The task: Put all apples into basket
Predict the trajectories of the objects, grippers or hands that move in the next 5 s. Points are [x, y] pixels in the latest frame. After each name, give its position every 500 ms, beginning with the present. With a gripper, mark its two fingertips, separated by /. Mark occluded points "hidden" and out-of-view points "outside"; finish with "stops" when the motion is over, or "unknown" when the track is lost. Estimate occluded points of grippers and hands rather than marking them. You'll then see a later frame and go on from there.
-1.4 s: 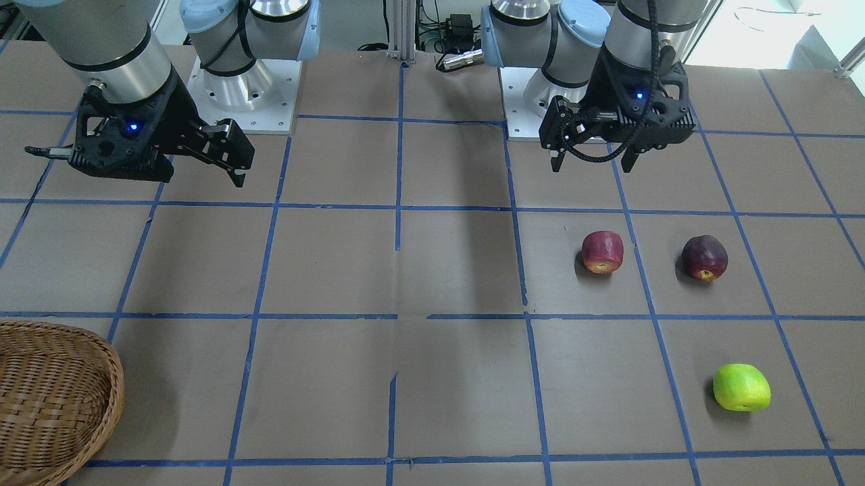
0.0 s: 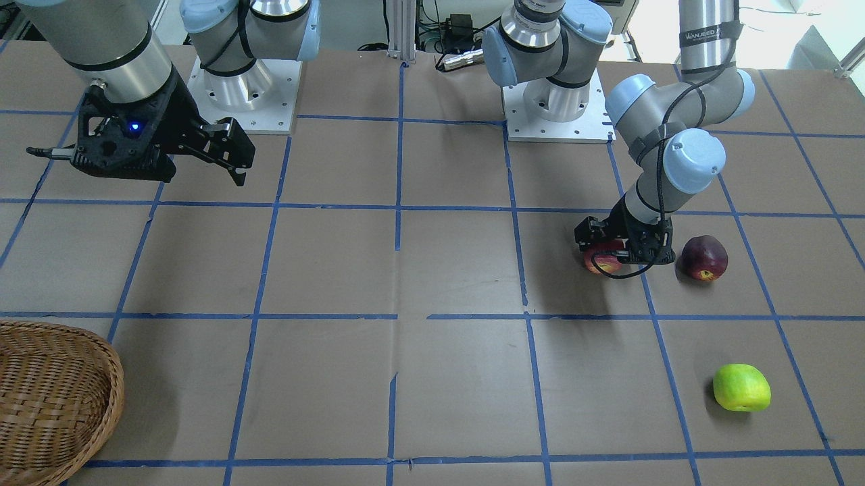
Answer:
red apple: [601, 252] [604, 266] [538, 284] [456, 307] [401, 321] [397, 321] [395, 320] [395, 320] [395, 320] [394, 320] [383, 326]
robot's left gripper: [623, 247]/[582, 246] [616, 260]/[581, 259] [539, 283]/[500, 283] [436, 308]/[395, 310] [430, 312]/[382, 313] [502, 312]/[449, 321] [620, 288]/[568, 292] [728, 272]/[678, 267] [738, 273]/[695, 259] [715, 269]/[676, 254] [706, 268]/[675, 257]
robot's right gripper: [239, 180]/[171, 176] [239, 180]/[170, 176] [238, 181]/[169, 177] [235, 184]/[167, 179] [233, 187]/[165, 182] [250, 214]/[184, 210] [343, 254]/[280, 256] [412, 286]/[358, 291] [420, 302]/[369, 307] [420, 319]/[371, 323] [404, 327]/[364, 330]

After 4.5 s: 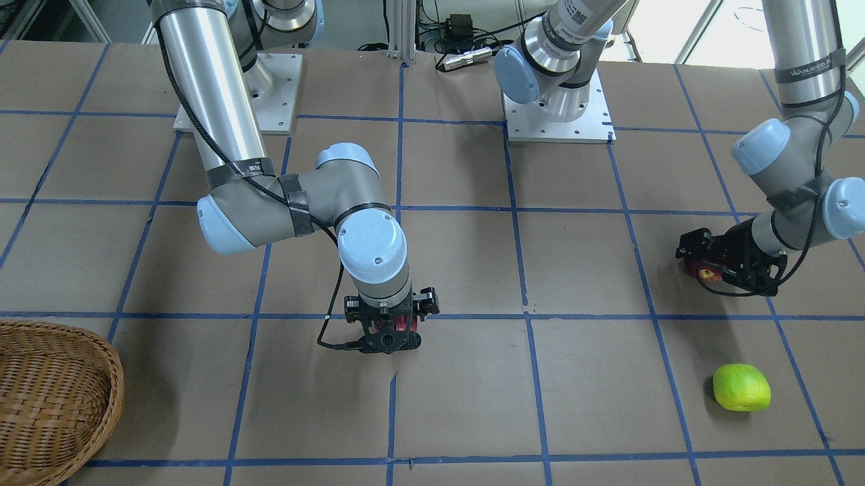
red apple: [395, 320] [384, 326] [242, 337] [83, 349] hidden hidden hidden hidden hidden hidden hidden
dark purple apple: [704, 258] [704, 259] [631, 275] [549, 292] [433, 309] [406, 309] stops
robot's left gripper: [716, 269]/[678, 254] [705, 267]/[675, 257] [692, 277]/[659, 270] [583, 294]/[547, 298] [441, 317]/[403, 320] [422, 307]/[377, 309] [453, 317]/[404, 326] [580, 335]/[527, 344] [745, 364]/[688, 357] [785, 387]/[731, 373] [765, 397]/[715, 382]
robot's right gripper: [420, 318]/[371, 323] [407, 326]/[366, 329] [308, 347]/[260, 343] [97, 358]/[40, 351] outside outside outside [30, 371]/outside [298, 335]/[234, 342] [416, 314]/[361, 317] [428, 310]/[377, 308]

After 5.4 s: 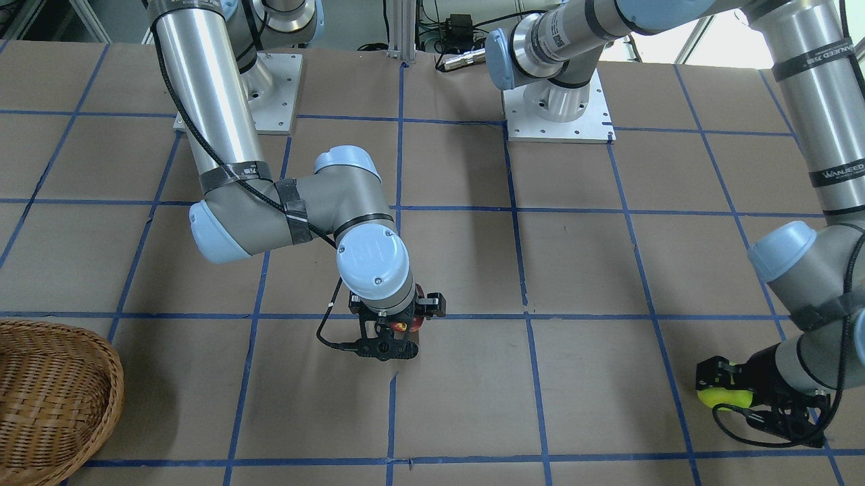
dark purple apple: [404, 306] [395, 312] [380, 318] [243, 341] [105, 363] [3, 379] hidden hidden [22, 444] stops
green apple: [726, 389] [648, 355] [571, 323] [504, 323] [437, 324] [387, 323] [387, 321] [389, 321] stops
robot's left gripper: [747, 399]/[700, 384] [687, 370]/[637, 359] [595, 328]/[547, 326] [478, 321]/[432, 326] [405, 315]/[360, 318] [417, 285]/[366, 290] [487, 209]/[430, 216] [553, 173]/[492, 171] [596, 156]/[533, 155] [617, 153]/[553, 154] [619, 155]/[556, 156]
robot's right gripper: [427, 315]/[378, 313] [424, 314]/[377, 312] [402, 326]/[361, 322] [207, 377]/[161, 362] [38, 383]/outside outside outside [119, 366]/[50, 361] [345, 319]/[283, 319] [420, 302]/[366, 306] [427, 312]/[376, 317]

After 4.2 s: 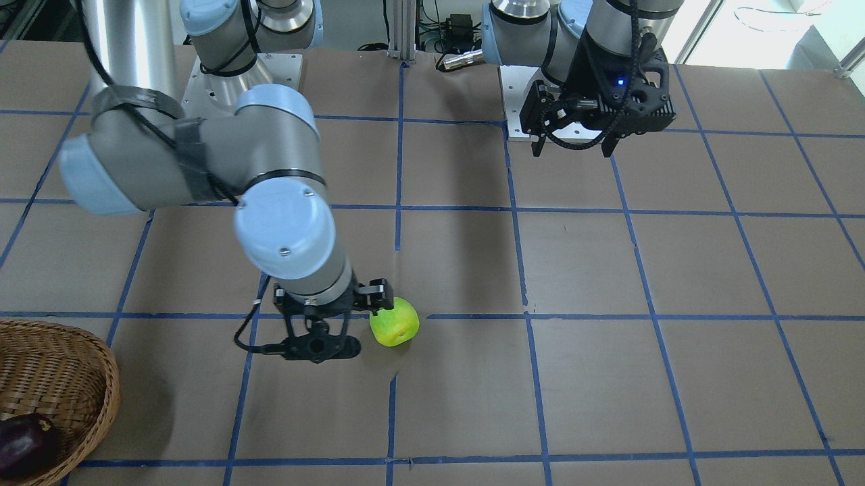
green apple: [393, 321] [393, 321] [395, 326] [398, 330] [401, 327] [400, 331] [398, 337] [252, 352] [83, 368] hidden hidden
robot's right gripper: [387, 308]/[328, 310] [426, 301]/[373, 306] [428, 321]/[378, 327] [426, 327]/[376, 332] [427, 322]/[376, 328] [427, 324]/[378, 329] [423, 333]/[378, 337] [354, 355]/[301, 352] [125, 385]/[63, 372] outside outside

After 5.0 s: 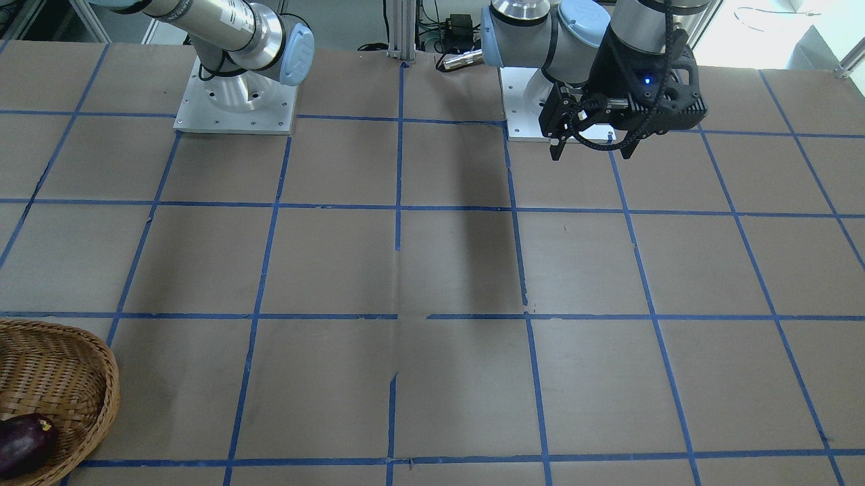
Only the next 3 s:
robot's right gripper: outside outside outside [52, 279]/outside [192, 203]/[120, 187] [219, 185]/[150, 170] [222, 179]/[154, 165]

